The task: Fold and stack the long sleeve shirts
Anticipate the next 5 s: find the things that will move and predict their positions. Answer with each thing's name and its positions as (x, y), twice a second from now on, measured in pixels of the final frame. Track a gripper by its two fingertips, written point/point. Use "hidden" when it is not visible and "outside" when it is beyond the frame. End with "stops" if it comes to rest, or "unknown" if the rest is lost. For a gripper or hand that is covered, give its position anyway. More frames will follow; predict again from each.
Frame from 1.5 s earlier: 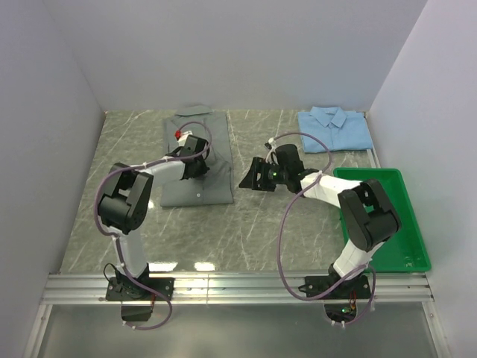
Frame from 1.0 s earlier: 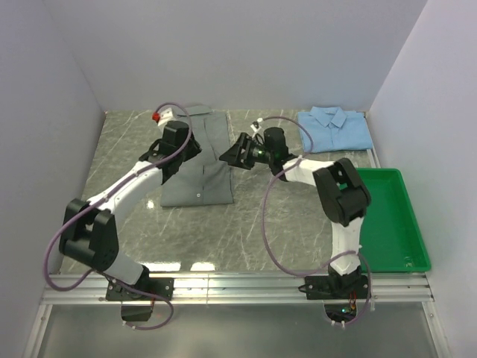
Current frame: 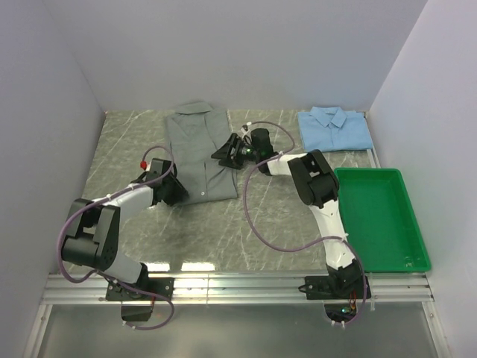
gray long sleeve shirt: (200, 154) (200, 158) (200, 162) (199, 169) (194, 190) (192, 203) (193, 198) stops
robot's left gripper: (181, 198)/(187, 193) (173, 156)/(190, 146) (180, 160)/(193, 156) (184, 191)/(194, 185) (186, 191)/(203, 181) (179, 204)/(195, 194) (185, 190)/(200, 179) (203, 192)/(218, 184) (212, 191)/(221, 186) (218, 187)/(218, 187) (211, 181)/(211, 181)
robot's right gripper: (213, 156)/(219, 163) (221, 148)/(230, 152) (219, 189)/(222, 190) (246, 180)/(249, 181) (255, 169)/(263, 170) (244, 199)/(252, 199) (247, 182)/(256, 182) (270, 158)/(286, 159) (267, 171)/(287, 173) (262, 177)/(280, 180) (256, 181)/(273, 184)

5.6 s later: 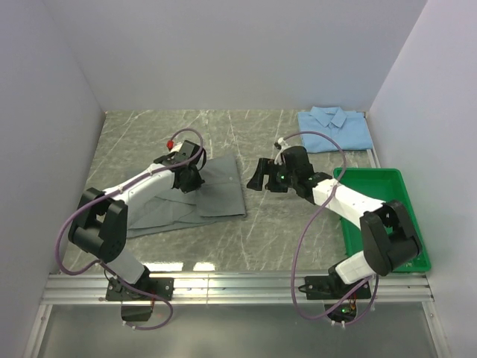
gray long sleeve shirt: (181, 197) (173, 198) (171, 196) stops
robot's left gripper: (197, 188)/(197, 188) (191, 199)/(191, 199) (187, 197)/(187, 197) (186, 196)/(186, 196) (185, 197)/(185, 197) (185, 198)/(185, 198) (185, 199)/(185, 199) (185, 201)/(185, 201) (184, 203)/(184, 203) (168, 195)/(186, 186) (218, 187)/(234, 186)
robot's right gripper: (247, 185)/(264, 187) (227, 190)/(235, 191) (227, 215)/(227, 215) (234, 212)/(234, 212) (210, 174)/(210, 174) (209, 192)/(209, 192) (205, 171)/(205, 171) (212, 173)/(212, 173) (218, 169)/(218, 169) (229, 154)/(238, 159) (259, 158)/(279, 164)

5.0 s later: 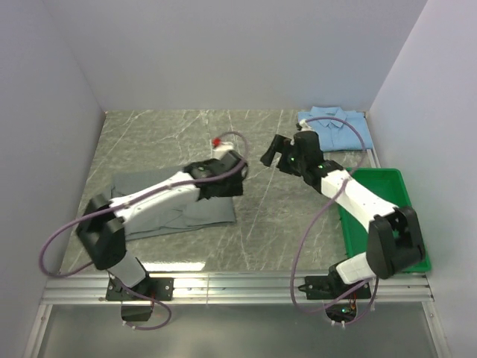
gray long sleeve shirt: (169, 199) (169, 199) (169, 199) (168, 199) (167, 199) (179, 201) (182, 203) (219, 194) (236, 180) (231, 181) (226, 181)
robot's left gripper: (222, 190)/(238, 189) (230, 208)/(245, 212) (227, 211)/(241, 216) (231, 218)/(234, 219) (232, 216)/(232, 216) (243, 212)/(243, 212) (242, 202)/(258, 205) (209, 175)/(232, 170) (176, 198)/(192, 187) (189, 205)/(196, 199) (195, 206)/(197, 205)
robot's right gripper: (263, 159)/(283, 165) (289, 179)/(309, 188) (286, 180)/(306, 189) (288, 182)/(307, 191) (267, 185)/(282, 195) (231, 187)/(241, 196) (232, 196)/(232, 196) (264, 168)/(264, 168) (274, 154)/(274, 154) (264, 154)/(264, 154) (249, 163)/(249, 163)

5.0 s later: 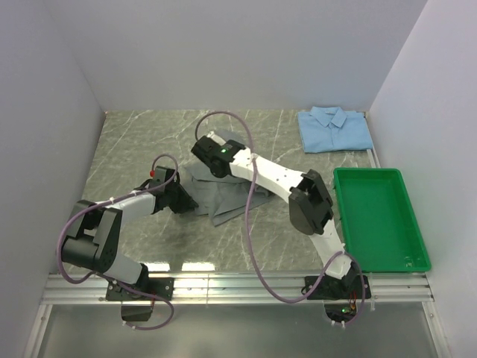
robot's left gripper: (195, 206)/(197, 205) (197, 209)/(198, 207) (198, 209)/(199, 208) (198, 209)/(199, 208) (197, 209)/(198, 208) (183, 200)/(193, 191) (197, 180)/(201, 176) (198, 187)/(200, 184) (196, 175)/(204, 168) (210, 203)/(214, 200) (210, 202)/(215, 198)
robot's right gripper: (249, 163)/(249, 163) (233, 178)/(233, 178) (222, 191)/(224, 188) (214, 191)/(214, 191) (206, 197)/(213, 193) (210, 176)/(218, 173) (216, 209)/(220, 209) (211, 221)/(215, 222) (230, 184)/(233, 184) (252, 196)/(255, 198) (240, 178)/(244, 179)

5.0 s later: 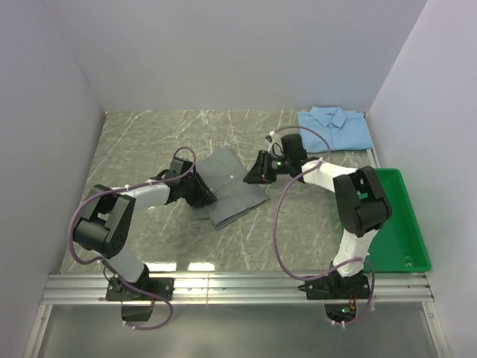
gray long sleeve shirt: (225, 188) (225, 188) (231, 195) (233, 197) (233, 198) (233, 198) (233, 198) (232, 196) (223, 192) stops
robot's left gripper: (210, 202)/(215, 198) (210, 202)/(215, 199) (201, 208)/(208, 203) (212, 161)/(219, 156) (214, 169)/(220, 165) (208, 159)/(217, 152) (219, 207)/(228, 203) (215, 222)/(220, 220) (189, 193)/(196, 192) (179, 200)/(197, 189) (186, 211)/(193, 205)
robot's right gripper: (243, 180)/(246, 182) (228, 177)/(231, 180) (241, 189)/(244, 193) (236, 154)/(239, 157) (247, 163)/(250, 167) (258, 156)/(261, 160) (241, 206)/(245, 208) (254, 226)/(259, 228) (262, 204)/(268, 205) (247, 195)/(255, 193) (236, 214)/(243, 210)

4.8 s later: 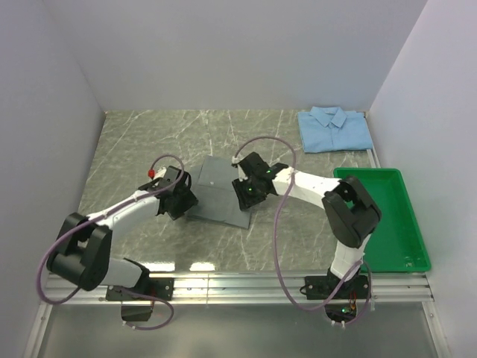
robot's left gripper: (183, 213)/(195, 204) (183, 183)/(190, 178) (165, 159)/(184, 149) (224, 178)/(246, 187) (256, 190)/(270, 204) (257, 199)/(268, 211) (260, 204)/(260, 204) (253, 199)/(253, 199) (253, 202)/(253, 202) (254, 203)/(254, 203) (243, 193)/(263, 202)
robot's right gripper: (241, 209)/(249, 205) (211, 228)/(217, 223) (236, 197)/(244, 194) (283, 177)/(304, 184) (302, 170)/(323, 180) (310, 171)/(330, 183) (309, 171)/(328, 183) (279, 176)/(293, 189) (249, 181)/(259, 195) (232, 190)/(238, 197) (239, 195)/(239, 195)

